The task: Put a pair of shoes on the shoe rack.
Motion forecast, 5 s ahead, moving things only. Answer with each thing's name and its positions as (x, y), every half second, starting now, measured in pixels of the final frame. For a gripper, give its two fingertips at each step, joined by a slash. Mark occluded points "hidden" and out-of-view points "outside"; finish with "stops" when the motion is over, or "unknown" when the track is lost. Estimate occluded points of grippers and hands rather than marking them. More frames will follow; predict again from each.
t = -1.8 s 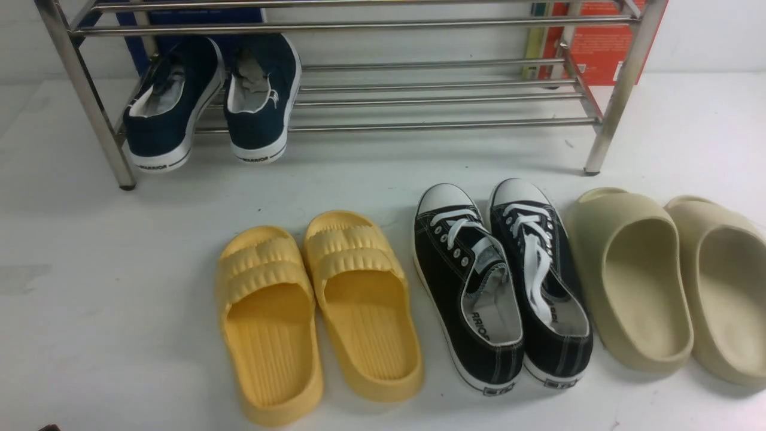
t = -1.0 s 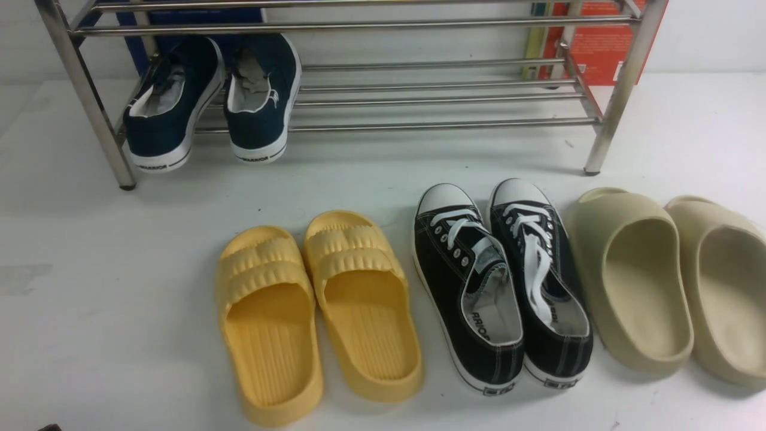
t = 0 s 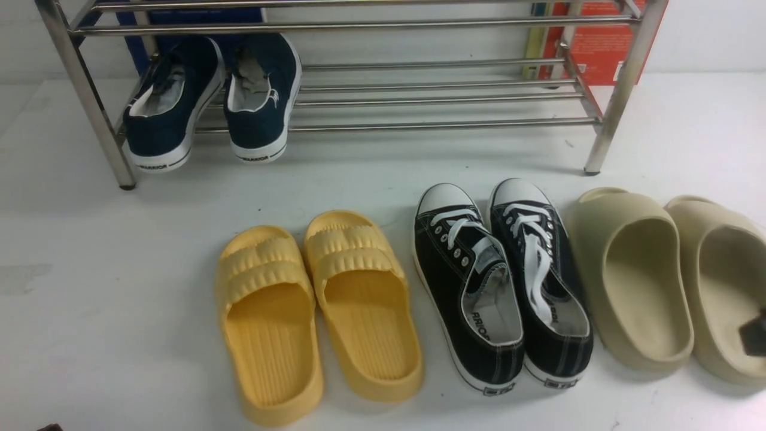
black canvas sneaker: (468, 289) (468, 289) (468, 289) (476, 250) (450, 181) (420, 133) (415, 102) (410, 89) (409, 92) (401, 100) (399, 101)
robot's right gripper: (753, 345)/(759, 345) (510, 328)/(531, 315) (441, 359)/(485, 330) (473, 358)/(476, 356) (418, 231)/(421, 230) (393, 183)/(396, 183) (391, 152)/(394, 152) (383, 136)/(386, 136) (375, 134)/(387, 131) (372, 114)/(394, 105) (396, 105)/(415, 99)

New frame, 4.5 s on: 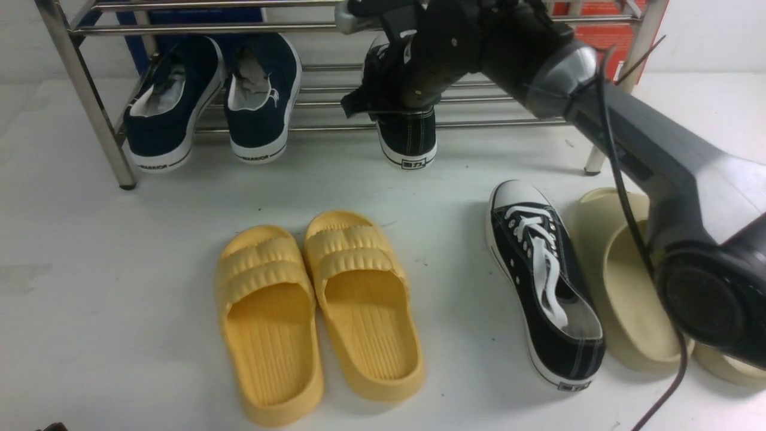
black canvas sneaker: (546, 284) (546, 284) (546, 284) (546, 284) (546, 284) (546, 284) (546, 284) (546, 284) (542, 300) (538, 246) (517, 153)
robot's right gripper: (372, 111)/(395, 103) (398, 106)/(414, 100) (425, 178)/(425, 178) (413, 151)/(414, 151) (417, 147)/(419, 147) (453, 115)/(456, 114) (606, 278)/(617, 274) (556, 329)/(598, 318) (594, 340)/(596, 339) (601, 279)/(604, 279) (568, 185)/(571, 186)

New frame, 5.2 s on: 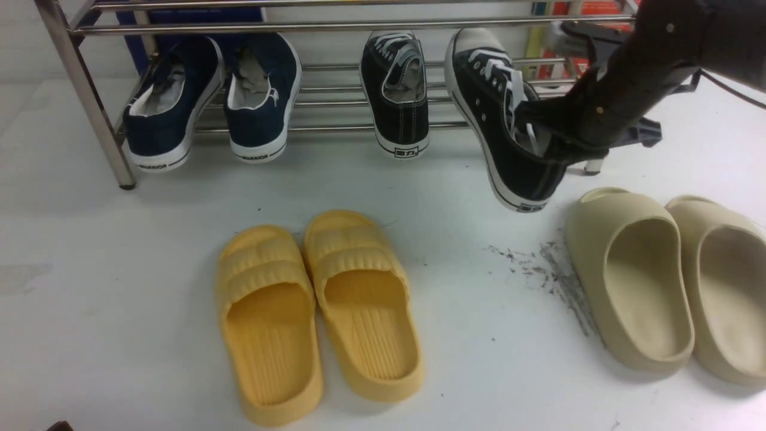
black canvas sneaker: (504, 120) (489, 103) (474, 87) (465, 89) (463, 91) (463, 91) (463, 91) (463, 91) (463, 90) (463, 87) (458, 83)
robot's right gripper: (547, 159)/(550, 159) (510, 123)/(513, 124) (497, 117)/(502, 119) (475, 101)/(498, 110) (493, 71)/(513, 74) (458, 102)/(482, 92) (445, 135)/(471, 118) (450, 160)/(458, 156) (463, 173)/(463, 173) (473, 165)/(473, 165) (474, 144)/(476, 143)

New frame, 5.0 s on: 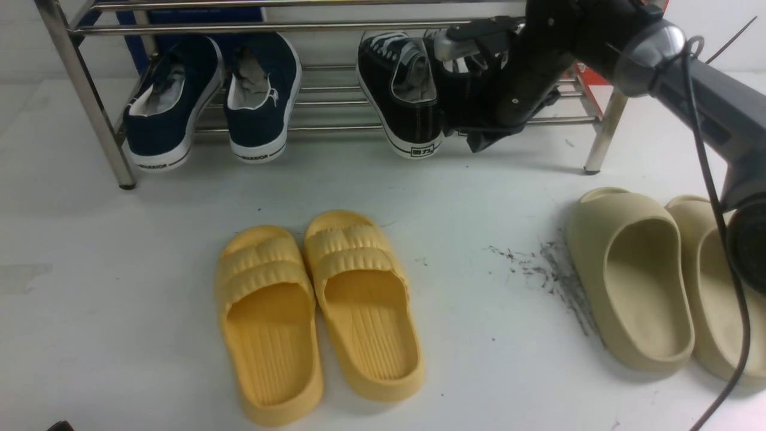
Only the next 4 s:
robot's right gripper: (474, 144)/(476, 143) (484, 121)/(488, 120) (620, 162)/(626, 161) (719, 171)/(719, 171) outside outside stops

